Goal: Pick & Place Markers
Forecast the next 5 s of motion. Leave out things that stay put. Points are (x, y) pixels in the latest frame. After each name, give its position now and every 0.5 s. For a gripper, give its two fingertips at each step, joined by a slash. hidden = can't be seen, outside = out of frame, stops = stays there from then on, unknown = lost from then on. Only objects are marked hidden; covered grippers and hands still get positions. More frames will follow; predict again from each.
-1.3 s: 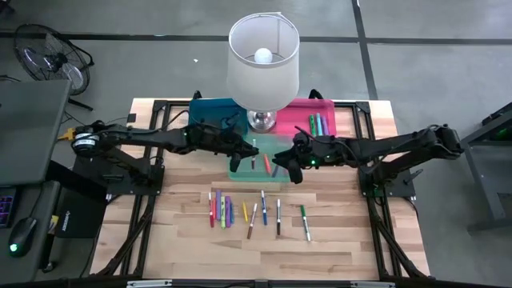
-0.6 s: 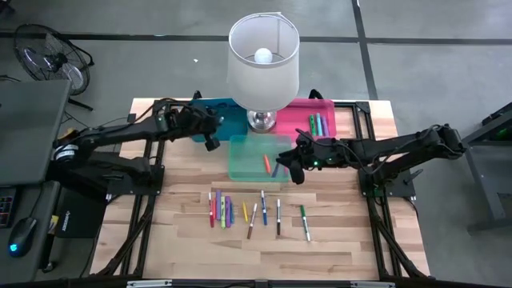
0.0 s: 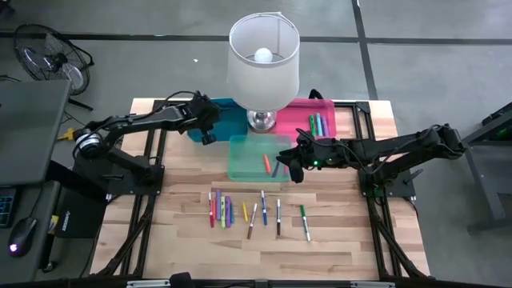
robot's left gripper: (212, 119)/(213, 121) (211, 119)/(212, 123) (206, 121)/(207, 127) (201, 128)/(203, 133) (199, 148)/(202, 153) (199, 170)/(203, 174) (198, 185)/(203, 189) (203, 198)/(209, 201) (204, 195)/(210, 198) stops
robot's right gripper: (277, 158)/(279, 155) (277, 156)/(280, 152) (277, 156)/(280, 152) (277, 156)/(280, 152) (277, 156)/(280, 153) (280, 162)/(282, 158) (284, 169)/(287, 165) stops

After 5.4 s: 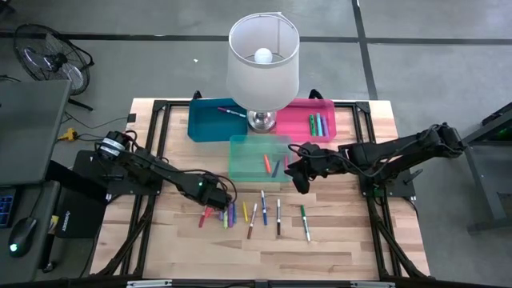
robot's left gripper: (207, 200)/(213, 203) (207, 204)/(212, 207) (204, 206)/(213, 211) (201, 211)/(210, 216) (202, 214)/(206, 216) (204, 214)/(205, 214) (197, 201)/(198, 202) (194, 175)/(195, 176) (200, 141)/(200, 142) (207, 117)/(208, 118) (210, 113)/(211, 115)

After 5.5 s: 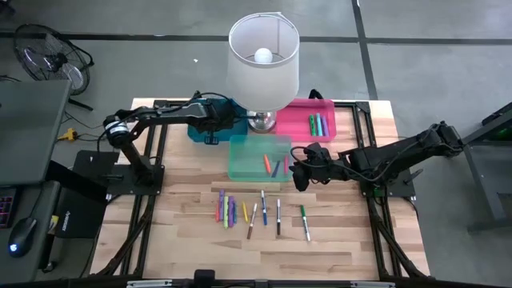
robot's left gripper: (217, 120)/(217, 121) (212, 118)/(212, 123) (197, 121)/(198, 128) (187, 139)/(191, 146) (191, 172)/(197, 177) (198, 203)/(204, 207) (202, 209)/(209, 211) (209, 213)/(216, 213) stops
robot's right gripper: (290, 168)/(294, 165) (290, 168)/(294, 165) (290, 169)/(294, 165) (291, 173)/(294, 170) (291, 178)/(294, 176) (291, 188)/(295, 185) (293, 193)/(296, 189) (296, 205)/(298, 200) (303, 210)/(305, 205) stops

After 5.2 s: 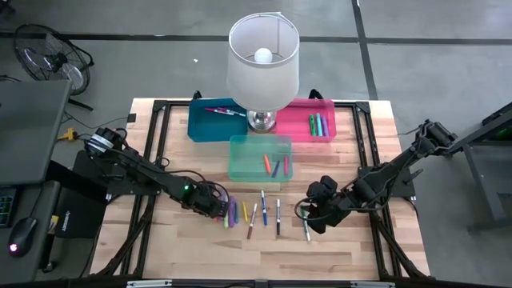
red-orange crayon: (218, 211) hidden hidden hidden (218, 213) (217, 213) (216, 213) hidden hidden (258, 164) (259, 165)
robot's left gripper: (210, 212)/(216, 213) (207, 211)/(215, 213) (210, 211)/(217, 214) (212, 211)/(218, 215) (216, 213)/(218, 214) (216, 210)/(218, 212) (215, 211)/(217, 213) (218, 205)/(220, 206) (243, 177)/(245, 178) (255, 158)/(257, 159) (259, 164)/(262, 165)

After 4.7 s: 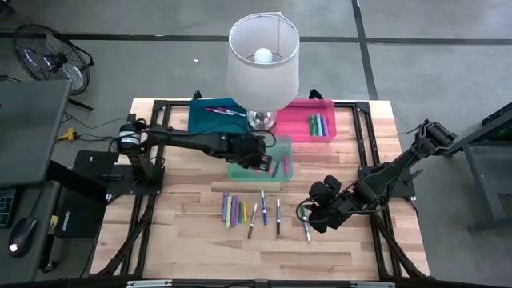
robot's left gripper: (259, 163)/(261, 164) (259, 165)/(262, 165) (261, 165)/(271, 169) (255, 167)/(263, 176) (229, 170)/(236, 181) (221, 184)/(226, 196) stops
robot's right gripper: (306, 207)/(308, 201) (306, 207)/(308, 201) (310, 208)/(313, 203) (320, 209)/(324, 206) (310, 224)/(315, 222) (309, 229)/(315, 226) (304, 228)/(312, 224) (303, 227)/(312, 223) (304, 223)/(313, 219) (305, 219)/(313, 216) (309, 218)/(313, 216)

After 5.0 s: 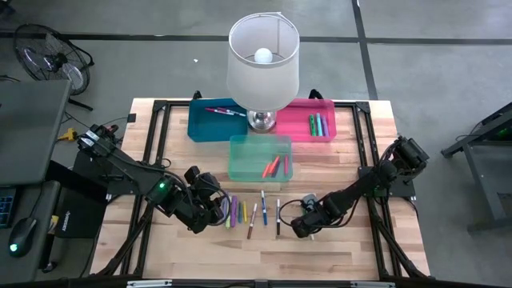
white marker with green cap: (307, 222) (309, 222) (307, 213) (302, 202) (288, 188) (282, 182) stops
robot's left gripper: (220, 185)/(226, 196) (220, 185)/(226, 196) (222, 186)/(228, 197) (231, 184)/(237, 194) (256, 169)/(261, 180) (280, 175)/(283, 186) (284, 172)/(287, 183) (284, 173)/(287, 183) (287, 178)/(287, 180) stops
robot's right gripper: (309, 218)/(313, 216) (313, 220)/(314, 219) (310, 213)/(311, 212) (303, 204)/(303, 203) (287, 190)/(288, 190) (282, 186)/(283, 185) (283, 187)/(283, 186) (281, 185)/(281, 184) (281, 185)/(281, 184) (281, 189)/(281, 186) (290, 192)/(290, 184)

